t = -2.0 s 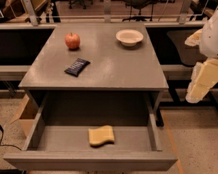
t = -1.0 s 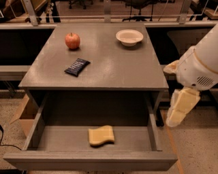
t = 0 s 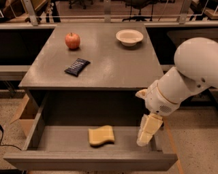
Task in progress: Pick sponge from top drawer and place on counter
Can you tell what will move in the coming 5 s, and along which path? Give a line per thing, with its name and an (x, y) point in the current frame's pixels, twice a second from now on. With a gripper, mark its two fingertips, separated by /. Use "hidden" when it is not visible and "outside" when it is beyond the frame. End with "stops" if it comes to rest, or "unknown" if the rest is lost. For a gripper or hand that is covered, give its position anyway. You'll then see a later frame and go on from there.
yellow sponge: (101, 136) (101, 136) (101, 136) (101, 136) (101, 136) (101, 136) (101, 136) (101, 135) (102, 134) (111, 130) (123, 125)
robot gripper: (140, 144)/(136, 94) (134, 143)/(130, 98) (126, 144)/(123, 101) (116, 143)/(115, 101) (107, 141)/(109, 101) (103, 143)/(105, 104) (99, 147)/(101, 108) (97, 146)/(98, 116) (96, 143)/(96, 125) (104, 138)/(106, 121) (116, 134)/(118, 116)

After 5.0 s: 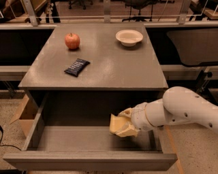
yellow sponge: (123, 125) (136, 116) (145, 102) (147, 88) (148, 83) (146, 74) (144, 64) (143, 63) (141, 62) (139, 61) (139, 60)
robot gripper: (116, 134)/(118, 116) (129, 125)/(130, 105) (138, 111)/(138, 91) (140, 98)/(140, 77) (141, 93)/(140, 72) (140, 84)/(138, 63) (139, 73)/(137, 54) (137, 72)/(136, 53) (136, 71)/(134, 52) (135, 70)/(133, 51) (134, 70)/(133, 49)

